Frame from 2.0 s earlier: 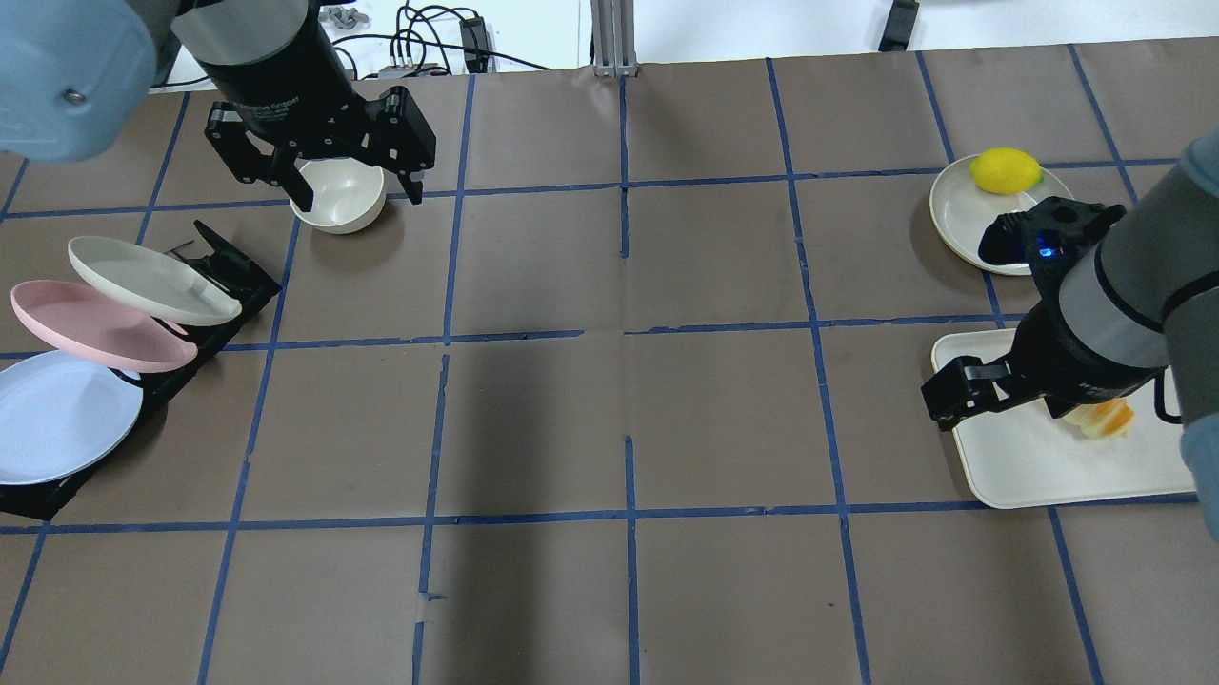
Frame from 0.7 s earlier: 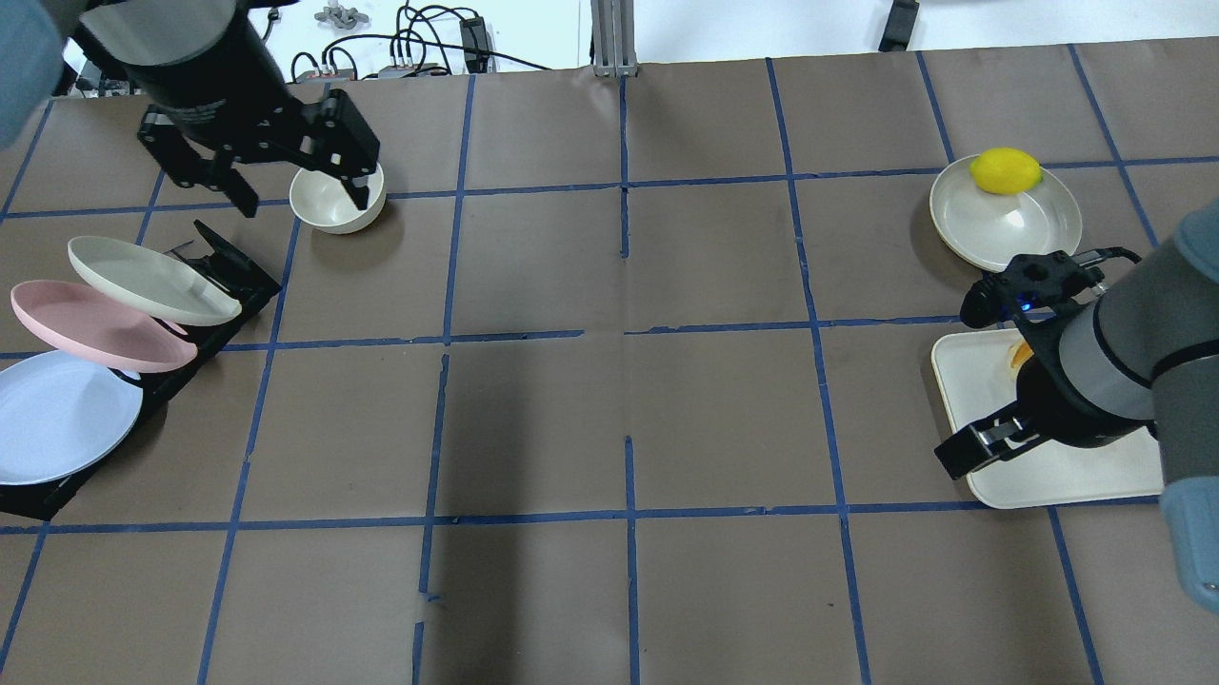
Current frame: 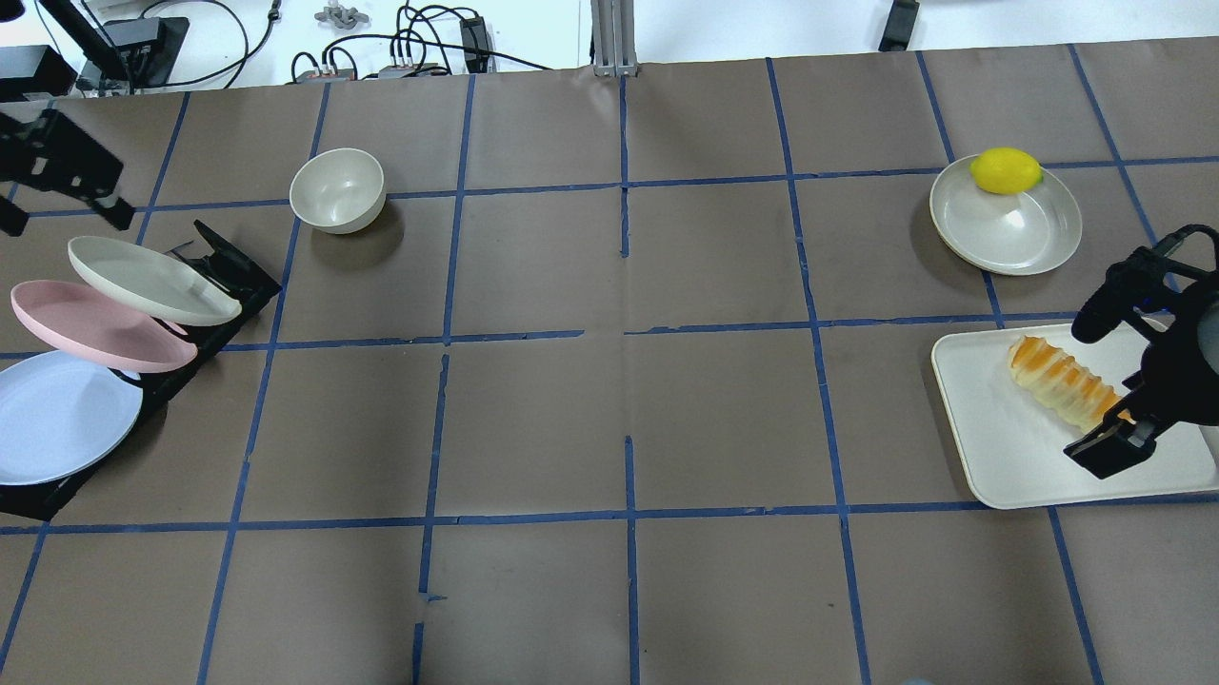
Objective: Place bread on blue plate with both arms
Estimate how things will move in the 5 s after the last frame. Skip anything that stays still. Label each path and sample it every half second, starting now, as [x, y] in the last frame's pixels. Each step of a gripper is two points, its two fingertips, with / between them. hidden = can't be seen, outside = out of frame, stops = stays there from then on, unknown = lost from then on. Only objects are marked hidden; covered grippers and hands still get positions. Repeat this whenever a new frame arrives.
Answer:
blue plate: [51, 415] [51, 415] [51, 415] [51, 415] [51, 415] [51, 415] [51, 415] [50, 418] [25, 397] [3, 373] [94, 319]
golden bread roll: [1070, 386] [1070, 386] [1070, 386] [1070, 386] [1072, 386] [1100, 373] [1129, 356] [1085, 367] [1033, 350] [983, 331] [979, 328]
robot's left gripper: [27, 230]/[126, 223] outside/[3, 314] outside outside outside outside/[5, 398] [1, 398]/[12, 401] [6, 391]/[7, 391] outside outside outside
robot's right gripper: [1071, 454]/[1128, 392] [1079, 416]/[1125, 355] [1066, 387]/[1105, 334] [1058, 389]/[1096, 341] [1043, 407]/[1082, 368] [1081, 389]/[1099, 375] [1114, 366]/[1122, 360] [1072, 373]/[1083, 370] [994, 362]/[1008, 359] [960, 332]/[974, 330] [952, 330]/[966, 327]

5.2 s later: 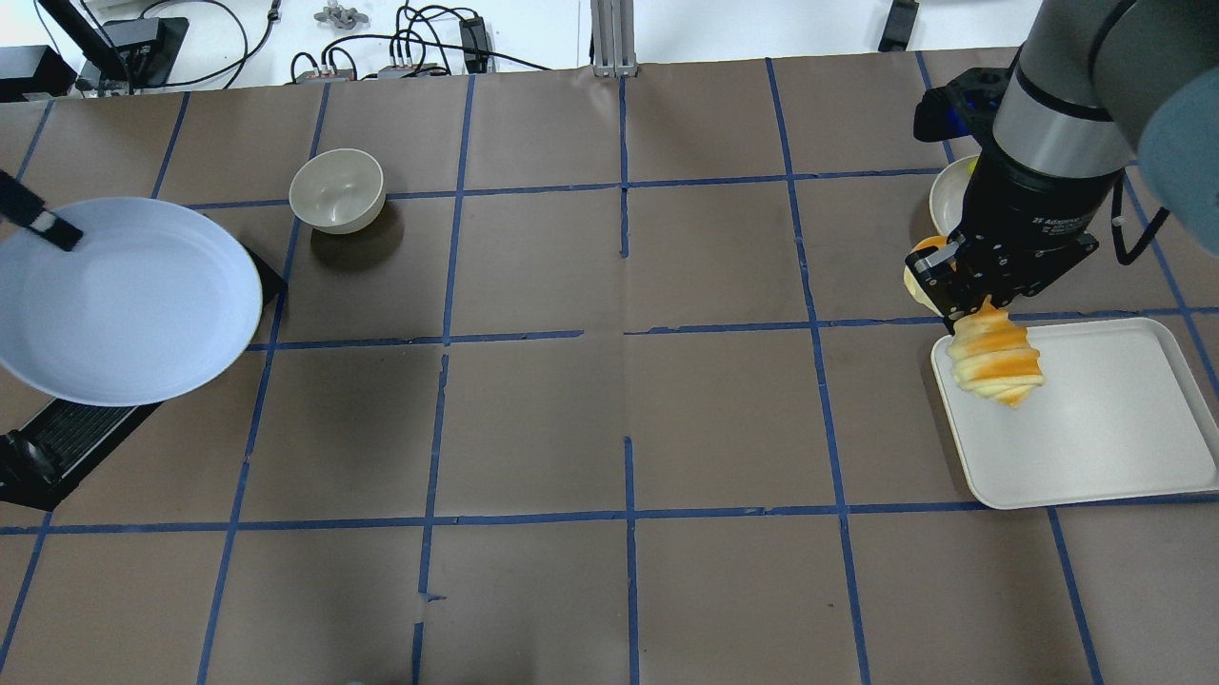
blue plate: [124, 301] [378, 313] [536, 336] [626, 347] [647, 350] stops
golden bread roll: [977, 327] [975, 331] [974, 335] [975, 338] [975, 342] [925, 338] [826, 323] [718, 306] [701, 309] [674, 315] [667, 322]
robot's left gripper: [74, 244]/[77, 245] [328, 261]/[332, 262] [492, 299]/[496, 299] [568, 313]/[574, 313] [576, 297]/[599, 297] [499, 254]/[567, 255] [408, 230]/[492, 235] [366, 223]/[459, 230] [354, 223]/[448, 230] [344, 227]/[438, 232] [335, 220]/[432, 223]
robot's right gripper: [953, 331]/[967, 328] [951, 337]/[966, 333] [951, 341]/[965, 338] [952, 345]/[966, 341] [952, 349]/[966, 346] [914, 337]/[928, 336] [760, 313]/[772, 313] [703, 295]/[714, 294] [693, 302]/[703, 301] [663, 307]/[673, 306] [649, 321]/[676, 317]

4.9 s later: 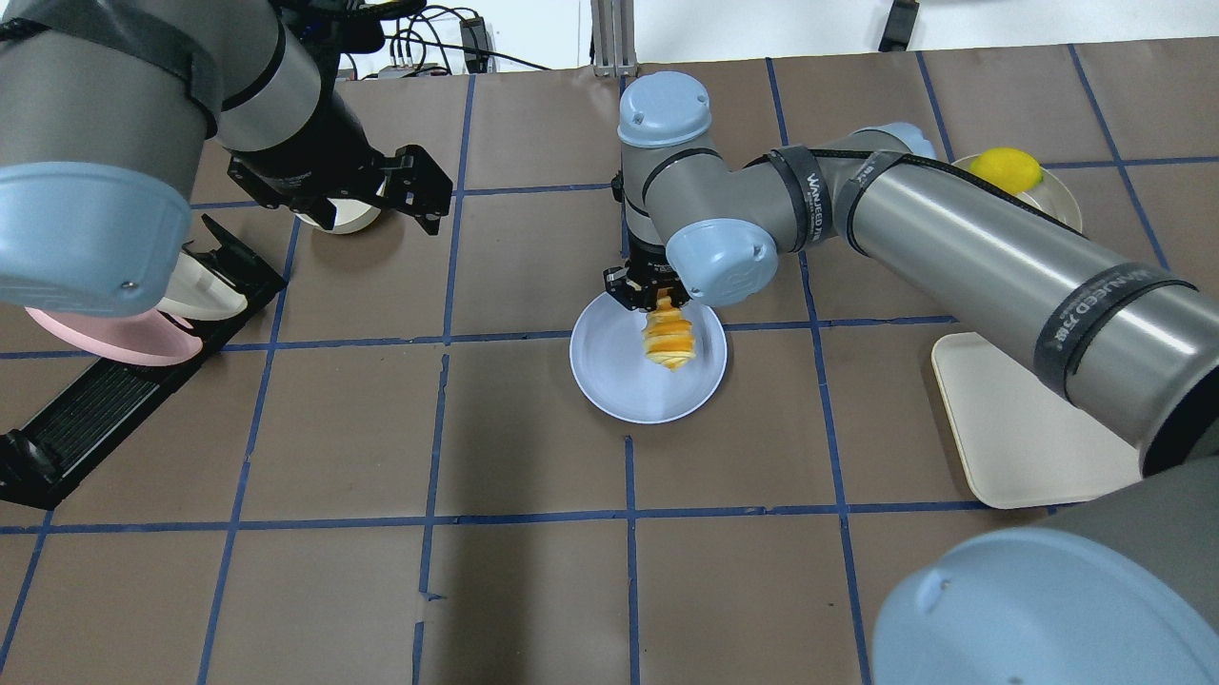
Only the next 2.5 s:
robot's left gripper: [337, 221]/[433, 225] [313, 219]/[410, 219] [299, 210]/[398, 211] stops
robot's right gripper: [656, 317]/[673, 315] [630, 306]/[694, 296] [693, 306]/[766, 285] [828, 315]/[906, 283] [950, 333]/[1035, 299] [958, 357]/[1050, 324]

